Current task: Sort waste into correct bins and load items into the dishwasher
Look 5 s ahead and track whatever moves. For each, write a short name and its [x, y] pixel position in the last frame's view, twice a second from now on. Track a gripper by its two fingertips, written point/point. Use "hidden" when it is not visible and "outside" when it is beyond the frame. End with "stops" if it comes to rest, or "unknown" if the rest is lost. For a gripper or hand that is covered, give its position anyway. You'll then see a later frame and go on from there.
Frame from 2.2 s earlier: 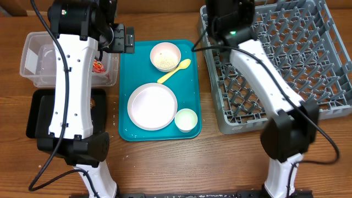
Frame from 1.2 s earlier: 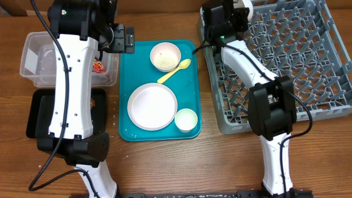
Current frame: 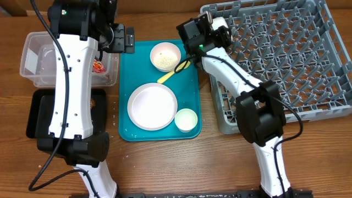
pink bowl: [166, 57] [166, 57] [166, 57] [166, 57] [166, 57] [166, 57] [166, 57] [162, 55] [155, 52] [108, 69] [75, 103]
rice: [165, 61] [165, 61] [165, 61] hidden hidden hidden [165, 61] [161, 59] [155, 56] [105, 71] [70, 111]
robot's left gripper: [97, 46]/[129, 46] [98, 36]/[130, 35] [128, 17]/[156, 14] [175, 55]/[196, 62] [177, 64]/[182, 66] [177, 63]/[181, 64] [178, 59]/[182, 60] [178, 61]/[179, 61] [168, 52]/[168, 52] [122, 62]/[122, 62] [84, 94]/[84, 94]
robot's right gripper: [218, 39]/[231, 33] [241, 15]/[273, 12] [285, 19]/[321, 22] [278, 26]/[312, 29] [277, 28]/[312, 30] [276, 28]/[311, 31] [276, 30]/[310, 32] [276, 30]/[310, 32] [276, 30]/[310, 32] [274, 30]/[308, 32] [270, 30]/[303, 31]

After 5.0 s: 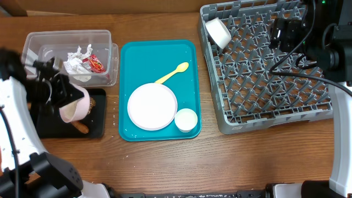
pink bowl: [75, 103] [73, 107] [68, 101] [64, 97] [61, 98] [79, 56] hidden [153, 64] stops
rice: [70, 111] [68, 120] [66, 122] [68, 118] stops
robot's left gripper: [84, 94]/[84, 94] [64, 103]/[64, 103] [63, 96]/[63, 96] [52, 94]/[52, 94] [46, 97]/[46, 97] [82, 51]/[82, 51] [160, 51]/[160, 51] [164, 69]/[165, 69] [150, 62]/[164, 65] [92, 35]/[109, 28] [91, 39]/[108, 33]
robot's right gripper: [270, 30]/[303, 31] [268, 30]/[300, 32] [267, 32]/[298, 33] [266, 33]/[298, 34] [266, 33]/[298, 34] [266, 33]/[298, 35] [266, 34]/[298, 35] [264, 34]/[296, 35] [254, 22]/[285, 22] [171, 30]/[193, 30] [166, 60]/[177, 61]

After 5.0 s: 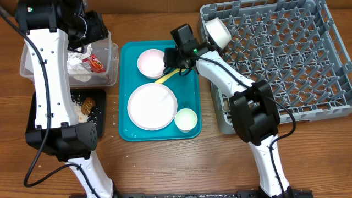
pink bowl: [153, 64] [157, 62] [190, 45] [252, 18] [269, 32] [252, 52] [250, 51] [246, 52] [241, 55] [237, 57] [228, 73]
robot's left gripper: [91, 39]/[108, 33] [89, 40]/[108, 33] [86, 40]/[108, 31] [86, 40]/[109, 31] [86, 38]/[109, 30] [86, 37]/[109, 29] [86, 37]/[109, 29] [85, 39]/[111, 30] stops
robot's right gripper: [166, 60]/[177, 61] [172, 65]/[172, 65] [191, 40]/[191, 40] [297, 25]/[298, 25] [277, 51]/[278, 51] [259, 58]/[259, 58] [258, 54]/[258, 54] [258, 57]/[258, 57] [253, 59]/[253, 59] [242, 64]/[246, 64] [211, 66]/[229, 63]

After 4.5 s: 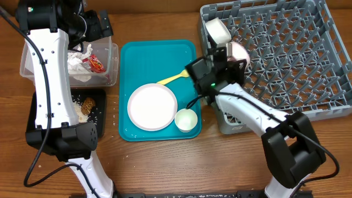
pink bowl: [237, 57] [228, 73] hidden hidden [227, 76] stops
white cup: [186, 120] [186, 120] [186, 120] [186, 120] [186, 120] [186, 120] [186, 120] [186, 111] [185, 89] [170, 62] [170, 59]
robot's left gripper: [84, 40]/[112, 30] [84, 40]/[112, 30] [87, 45]/[115, 36] [94, 53]/[125, 49] [119, 79]/[145, 79] [159, 98]/[178, 105] [173, 113]/[183, 118] [177, 114]/[177, 114] [169, 83]/[169, 83] [155, 61]/[155, 61] [156, 58]/[156, 58]
robot's right gripper: [242, 64]/[246, 64] [211, 66]/[229, 63] [208, 48]/[241, 47] [194, 73]/[224, 67] [196, 77]/[224, 75] [216, 73]/[243, 76] [216, 74]/[242, 77] [216, 74]/[242, 77] [211, 63]/[235, 66] [195, 51]/[205, 42] [181, 69]/[183, 53]

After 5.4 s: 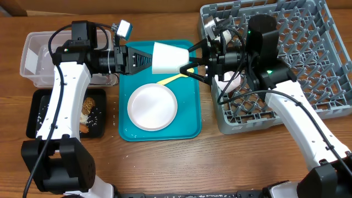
white cup: [170, 59] [171, 60] [179, 63] [188, 56] [215, 48] [230, 53] [245, 57] [257, 61] stops
robot's left gripper: [157, 58]/[157, 58] [163, 60]/[163, 60] [166, 61]/[166, 61] [165, 62]/[166, 61] [150, 68]/[152, 68] [148, 71]/[151, 71] [149, 77]/[151, 77] [149, 77]/[151, 76] [147, 76]/[153, 75] [139, 74]/[146, 72] [116, 73]/[125, 69]
robot's right gripper: [181, 70]/[181, 56] [179, 70]/[179, 56] [178, 69]/[178, 57] [186, 58]/[189, 53] [222, 36]/[239, 38] [247, 30]/[265, 35] [253, 50]/[270, 56] [252, 58]/[268, 63] [248, 37]/[274, 47] [197, 57]/[220, 60] [174, 97]/[190, 97]

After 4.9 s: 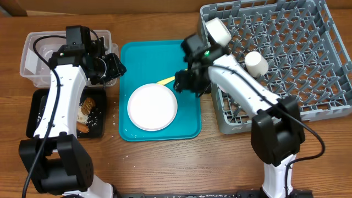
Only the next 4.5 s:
pink plate: [152, 107] [152, 107] [154, 106] [167, 70] [201, 45] [236, 20] [242, 16] [245, 17] stops
robot's left gripper: [117, 73]/[125, 69] [114, 75]/[128, 68] [109, 78]/[131, 67] stops
robot's right gripper: [176, 92]/[194, 92] [174, 104]/[184, 105] [177, 109]/[177, 109] [196, 55]/[196, 55] [266, 3]/[266, 3] [274, 16]/[274, 16] [271, 18]/[272, 18] [250, 19]/[264, 19] [240, 8]/[263, 8] [190, 41]/[208, 45]

